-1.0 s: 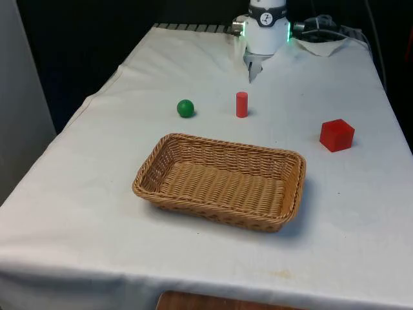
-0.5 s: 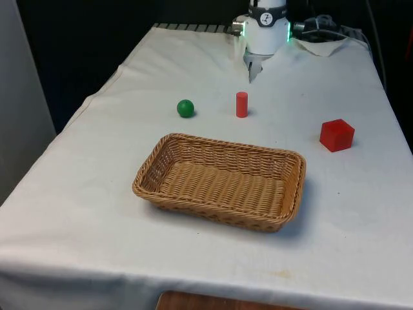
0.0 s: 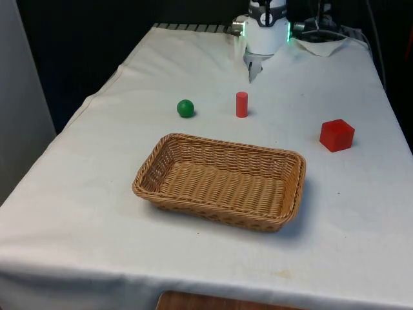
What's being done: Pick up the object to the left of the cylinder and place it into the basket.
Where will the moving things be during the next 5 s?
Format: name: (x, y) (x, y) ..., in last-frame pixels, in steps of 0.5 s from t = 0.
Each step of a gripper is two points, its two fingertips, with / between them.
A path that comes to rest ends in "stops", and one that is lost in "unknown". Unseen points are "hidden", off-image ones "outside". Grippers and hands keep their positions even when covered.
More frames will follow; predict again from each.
red cube: (337, 135) (337, 135) (337, 135) (337, 135) (337, 135) (337, 135) (337, 135) (337, 133) (338, 123) (337, 110) (330, 100)
black two-finger gripper: (267, 25)/(319, 24) (283, 47)/(334, 46) (296, 64)/(345, 63) (305, 85)/(353, 84) (311, 106)/(356, 106) (315, 125)/(358, 125) (318, 136)/(356, 136) (324, 137)/(350, 136) (326, 127)/(353, 126) (323, 114)/(353, 114) (315, 104)/(347, 104)

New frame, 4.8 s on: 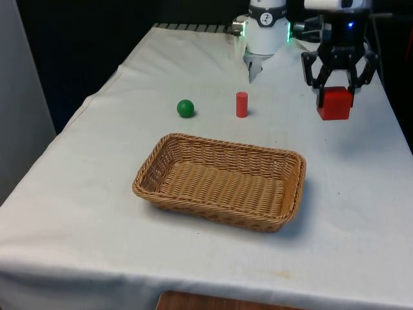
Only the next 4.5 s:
red cube: (334, 103) (324, 96) (297, 103) (266, 122) (238, 139) (224, 152) (210, 165) (199, 175) stops
black two-finger gripper: (320, 107)/(351, 107) (308, 100)/(341, 100) (280, 107)/(314, 108) (249, 123)/(281, 126) (222, 140)/(253, 144) (208, 153)/(238, 158) (194, 167)/(224, 173) (183, 177)/(212, 184) (179, 172)/(215, 179) (174, 166)/(220, 175)

